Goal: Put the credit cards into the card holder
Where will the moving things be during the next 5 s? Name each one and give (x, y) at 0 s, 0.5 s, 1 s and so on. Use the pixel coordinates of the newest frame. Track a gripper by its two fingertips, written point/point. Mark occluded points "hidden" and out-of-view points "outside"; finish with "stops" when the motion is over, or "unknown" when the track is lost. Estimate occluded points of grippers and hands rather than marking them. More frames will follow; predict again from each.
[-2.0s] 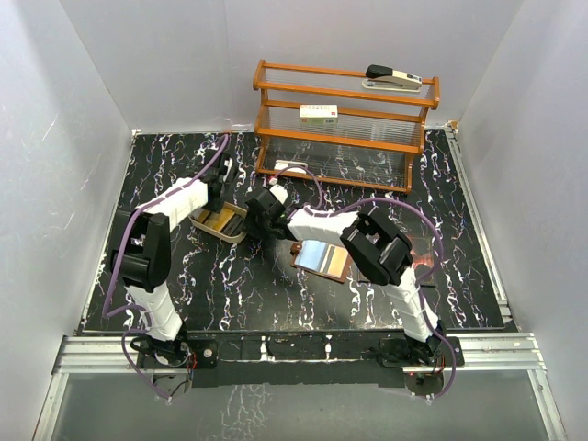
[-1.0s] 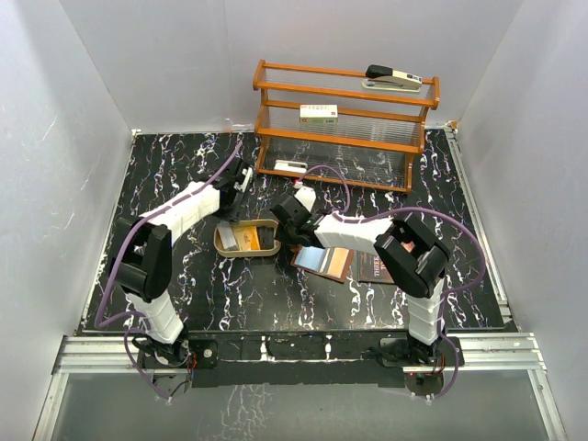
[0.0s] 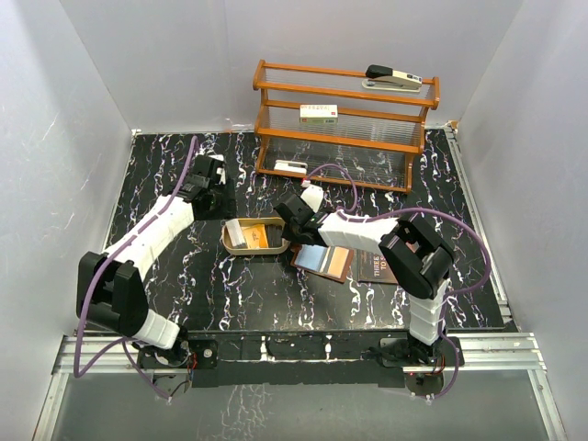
robot's left gripper: (217, 216)/(234, 215) (223, 224)/(243, 223) (227, 232)/(243, 232) (232, 226)/(241, 228) (219, 218)/(238, 223) (229, 214)/(250, 221) (227, 223)/(240, 228) (226, 219)/(237, 224) (229, 219)/(241, 224) (224, 218)/(236, 224) (229, 218)/(236, 222)

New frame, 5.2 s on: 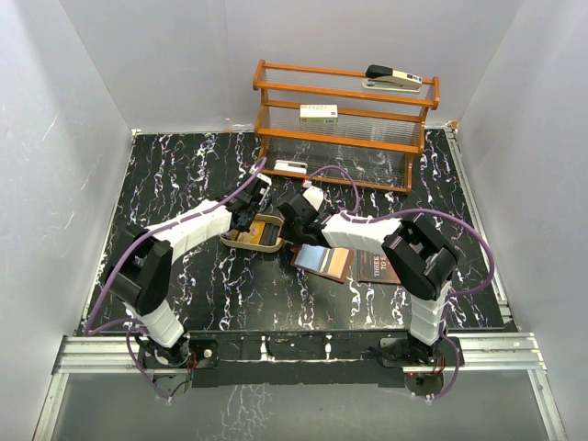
robot's left gripper: (236, 222)/(237, 222) (242, 223)/(242, 223) (242, 228)/(248, 231) (230, 219)/(237, 222) (230, 219)/(241, 223) (238, 220)/(239, 220) (236, 213)/(244, 216) (217, 210)/(230, 211) (204, 216)/(215, 213) stops
robot's right gripper: (283, 233)/(286, 234) (283, 233)/(286, 234) (283, 233)/(286, 234) (283, 233)/(286, 234) (283, 232)/(286, 233) (283, 232)/(286, 233) (283, 232)/(286, 233) (280, 225)/(291, 227) (268, 223)/(280, 226) (258, 230)/(270, 234) (257, 228)/(269, 232)

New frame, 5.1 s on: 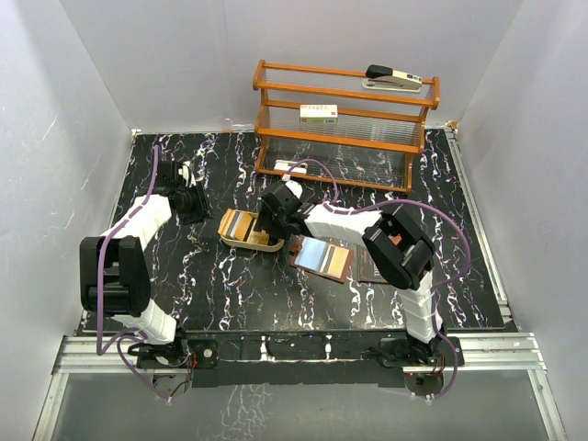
gold credit card: (259, 232) (256, 231) (252, 231) (251, 231) (250, 231) (251, 232) (251, 231) (252, 229) (255, 227) (262, 223) (289, 221)
robot's left gripper: (205, 219)/(214, 216) (206, 219)/(214, 217) (206, 221)/(214, 219) (206, 221)/(214, 219) (207, 221)/(215, 219) (208, 222)/(216, 220) (208, 222)/(215, 220) (207, 222)/(215, 220) (206, 222)/(214, 220) (204, 222)/(213, 219) (218, 208)/(225, 207)
robot's right gripper: (256, 228)/(269, 232) (250, 227)/(261, 231) (247, 228)/(257, 232) (244, 223)/(253, 226) (238, 221)/(249, 225) (235, 226)/(243, 229) (240, 226)/(243, 228) (244, 226)/(245, 227) (257, 227)/(258, 227) (259, 225)/(259, 225) (271, 214)/(271, 214)

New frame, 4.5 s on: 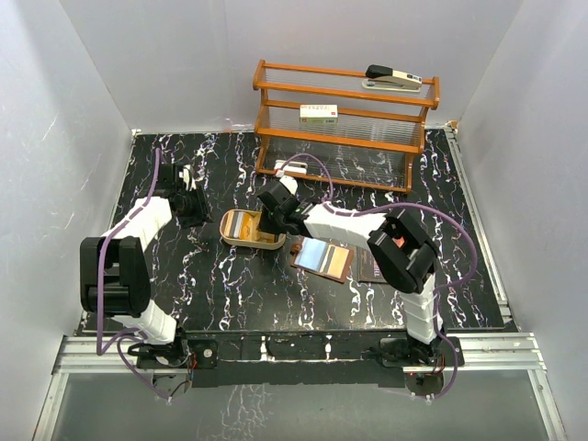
gold credit card: (260, 223) (287, 221) (315, 221) (331, 230) (328, 233) (326, 243) (328, 260) (327, 270) stops
brown leather card holder: (322, 260) (322, 260) (322, 260) (322, 260) (321, 264) (318, 276) stops
robot's left gripper: (204, 223)/(213, 220) (215, 208)/(222, 206) (271, 220)/(276, 221) (291, 255)/(296, 256) (290, 260)/(295, 261) (289, 264)/(294, 265) (288, 274)/(292, 275) (288, 280)/(292, 281) stops
robot's right gripper: (259, 226)/(259, 226) (268, 215)/(268, 215) (319, 222)/(319, 222) (334, 227)/(334, 227) (326, 234)/(326, 234) (328, 244)/(328, 244) (333, 258)/(333, 258) (330, 272)/(330, 272) (328, 273)/(328, 273) (332, 270)/(332, 270) (328, 275)/(328, 275)

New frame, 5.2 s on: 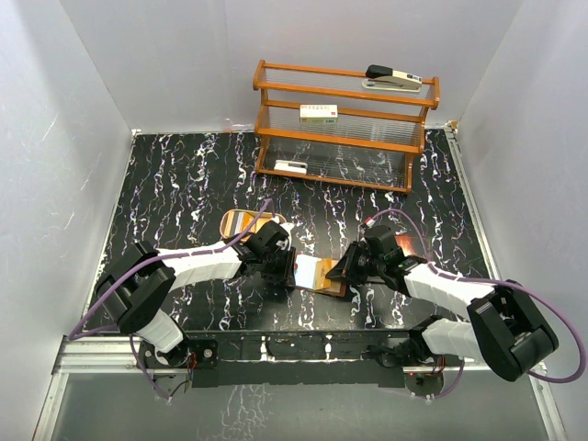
gold credit card: (325, 274) (324, 272) (323, 269) (321, 268) (320, 268) (315, 268) (310, 268) (308, 269) stops
robot's left gripper: (291, 283)/(295, 284) (291, 283)/(295, 284) (295, 285)/(299, 286) (295, 285)/(300, 286) (292, 284)/(297, 285) (292, 284)/(295, 285) (291, 283)/(294, 284) (291, 283)/(294, 284) (281, 281)/(286, 282) (294, 270)/(306, 272) (292, 269)/(307, 270)
robot's right gripper: (327, 275)/(327, 275) (327, 275)/(327, 275) (326, 271)/(326, 271) (328, 267)/(334, 269) (326, 266)/(333, 269) (316, 271)/(320, 272) (312, 264)/(319, 265) (311, 268)/(312, 268) (313, 270)/(316, 270) stops

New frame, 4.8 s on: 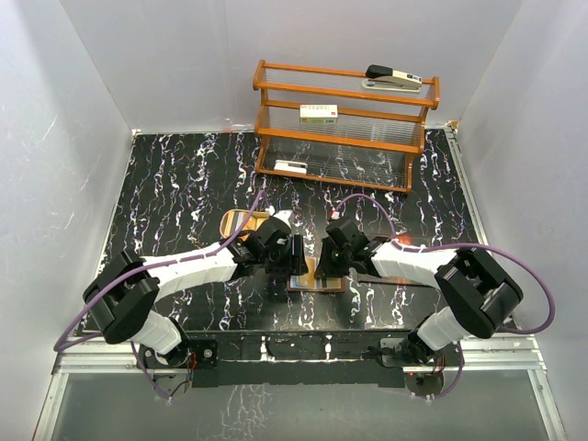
gold credit card: (305, 272) (305, 273) (305, 273) (321, 272) (329, 270) stops
robot's left gripper: (292, 269)/(307, 270) (294, 267)/(309, 268) (300, 267)/(313, 268) (312, 266)/(324, 266) (325, 261)/(336, 262) (301, 248)/(316, 252) (241, 224)/(257, 225) (223, 219)/(244, 220) (219, 219)/(234, 219) (211, 223)/(222, 220) (214, 225)/(225, 222)
robot's right gripper: (316, 274)/(316, 274) (315, 274)/(315, 274) (314, 273)/(314, 273) (319, 269)/(321, 269) (346, 246)/(352, 248) (339, 237)/(347, 238) (306, 232)/(316, 234) (267, 231)/(279, 232) (258, 231)/(271, 231) stops

